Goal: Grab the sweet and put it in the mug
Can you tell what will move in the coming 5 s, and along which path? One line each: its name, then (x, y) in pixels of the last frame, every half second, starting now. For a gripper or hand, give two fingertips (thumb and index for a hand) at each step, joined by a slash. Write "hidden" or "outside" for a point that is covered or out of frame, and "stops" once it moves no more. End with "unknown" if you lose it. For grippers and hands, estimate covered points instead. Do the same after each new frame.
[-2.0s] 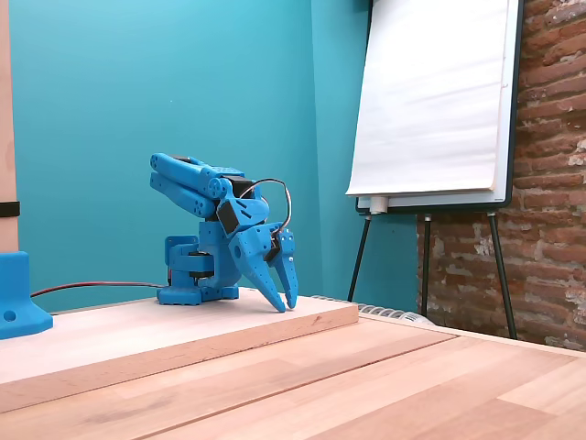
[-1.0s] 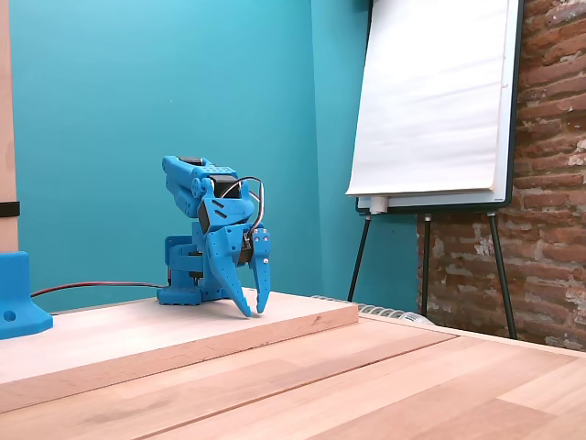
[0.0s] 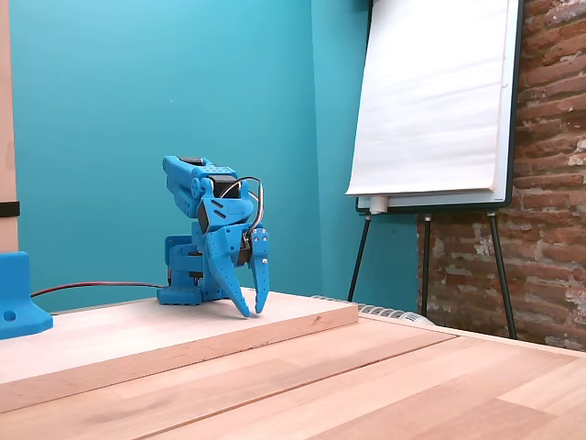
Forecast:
white and yellow wrapped sweet: hidden hidden hidden hidden (135, 312) (158, 306) hidden (173, 302) stops
white and yellow wrapped sweet: hidden hidden hidden hidden (186, 349) (202, 354) (212, 357) (146, 354) hidden hidden hidden
white mug: hidden hidden hidden hidden (26, 246) (41, 311) (51, 355) stops
blue robot gripper: (247, 315)/(258, 312) (247, 315)/(258, 312) (247, 315)/(258, 312) (247, 315)/(258, 312) (247, 315)/(258, 312) (247, 315)/(258, 312) (247, 315)/(258, 312) (247, 314)/(258, 311) (241, 282)/(253, 280) (231, 230)/(244, 230) (209, 216)/(220, 213)
human hand: outside outside outside outside outside (27, 307)/(112, 308) (112, 336)/(188, 334) (125, 343)/(163, 343) outside outside outside

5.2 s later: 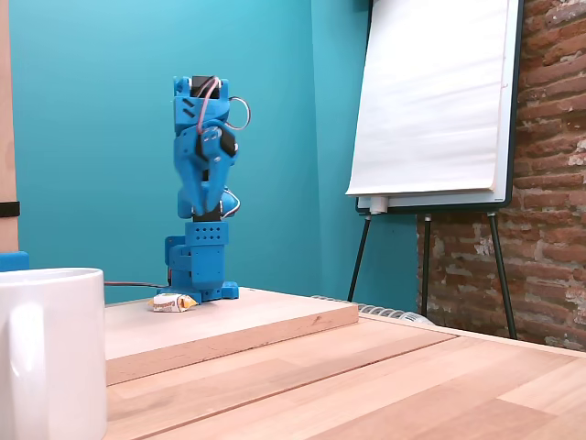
blue robot gripper: (199, 214)/(210, 210) (167, 241)/(175, 240) (170, 252)/(180, 251) (170, 253)/(180, 252) (169, 256)/(179, 256) (168, 261)/(177, 260) (165, 259)/(174, 258) (157, 248)/(169, 247) (159, 254)/(176, 254) (164, 265)/(186, 265) (168, 276)/(196, 276)

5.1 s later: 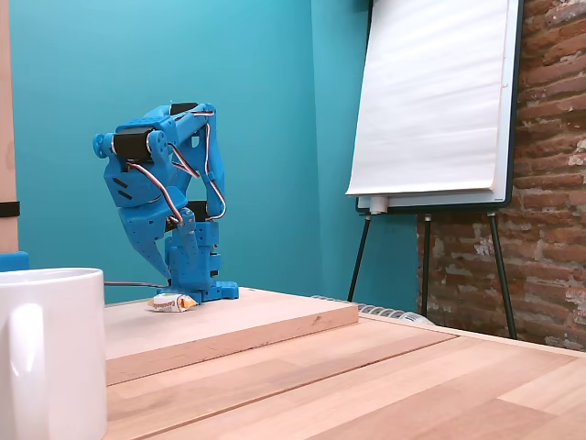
white and yellow wrapped sweet: (173, 302) (173, 302) (173, 302) (173, 302) (173, 302) (170, 302) (169, 302) (172, 302) (160, 304) (140, 307) (124, 310)
blue robot gripper: (169, 279)/(198, 279) (175, 283)/(202, 283) (181, 287)/(207, 287) (177, 290)/(206, 290) (173, 294)/(203, 296) (164, 299)/(195, 304) (159, 295)/(192, 299) (173, 287)/(203, 294) (178, 292)/(208, 300) (173, 306)/(204, 312) (171, 307)/(207, 309)

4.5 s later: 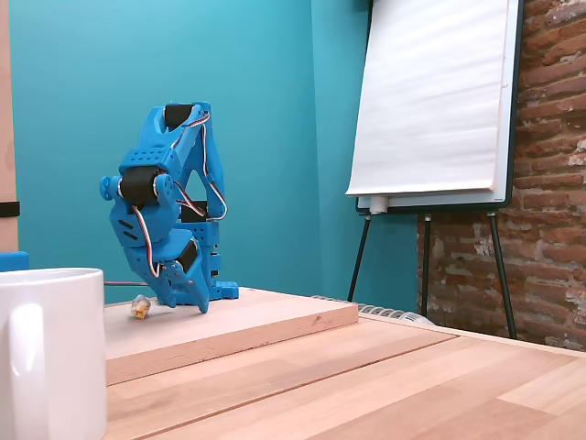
white and yellow wrapped sweet: (140, 307) (124, 310) (118, 312) (118, 312) (118, 312) (118, 312) (118, 312) (118, 312) (114, 312) (112, 313) hidden
blue robot gripper: (173, 306)/(204, 312) (171, 307)/(207, 309) (173, 294)/(211, 292) (156, 291)/(195, 288) (134, 287)/(173, 283) (102, 291)/(143, 287) (84, 306)/(126, 300) (95, 311)/(138, 305) (89, 316)/(129, 311) (89, 318)/(125, 314) (89, 318)/(107, 315)

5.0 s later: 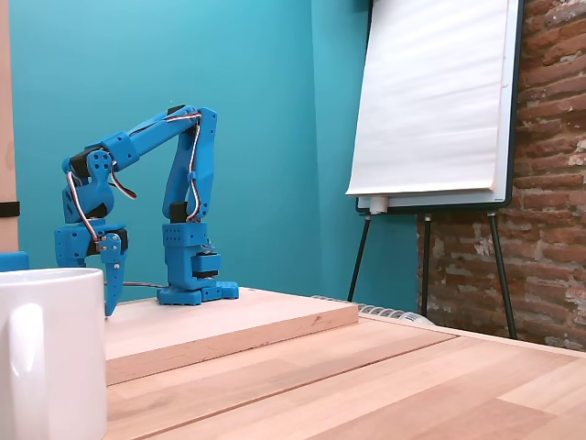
white and yellow wrapped sweet: hidden (109, 259) (76, 214) (36, 188) (7, 178) (37, 176) hidden hidden hidden hidden hidden
blue robot gripper: (89, 318)/(107, 315) (103, 258)/(124, 261) (68, 207)/(91, 217) (31, 173)/(44, 183) (5, 156)/(8, 164) (32, 159)/(50, 174) (29, 167)/(58, 178) (5, 179)/(43, 179) (0, 182)/(20, 179) (133, 189)/(146, 188) (211, 235)/(225, 236)

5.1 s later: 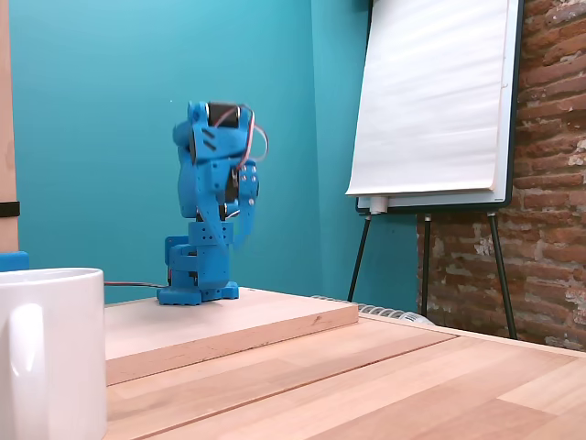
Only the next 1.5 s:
blue robot gripper: (223, 247)/(236, 247) (235, 300)/(247, 297) (226, 315)/(236, 313) (225, 315)/(235, 313)

